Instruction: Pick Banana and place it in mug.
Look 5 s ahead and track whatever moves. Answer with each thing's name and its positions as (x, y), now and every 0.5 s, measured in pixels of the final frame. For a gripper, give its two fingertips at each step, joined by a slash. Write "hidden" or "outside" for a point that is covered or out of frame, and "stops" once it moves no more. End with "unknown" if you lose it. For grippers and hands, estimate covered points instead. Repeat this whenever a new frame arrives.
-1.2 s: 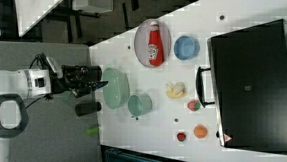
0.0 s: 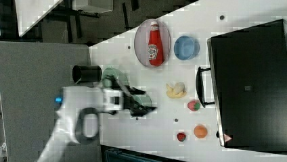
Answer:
peeled yellow toy banana: (176, 90) (176, 90) (176, 90) (177, 89) (151, 92) (125, 95) (109, 101) (118, 104) (128, 107) (133, 108) (135, 107)
black robot gripper: (146, 92)/(157, 108) (157, 89)/(169, 100) (164, 89)/(175, 96) (170, 90)/(179, 94) (145, 93)/(155, 96) (119, 96)/(129, 99) (103, 103)/(113, 106) (114, 104)/(123, 109) (125, 105)/(132, 113) (126, 104)/(133, 114) (117, 101)/(124, 114)

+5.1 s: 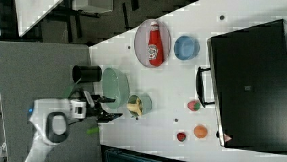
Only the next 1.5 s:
black robot gripper: (115, 100)/(122, 114) (111, 100)/(120, 117) (108, 100)/(118, 120) (105, 100)/(116, 122)

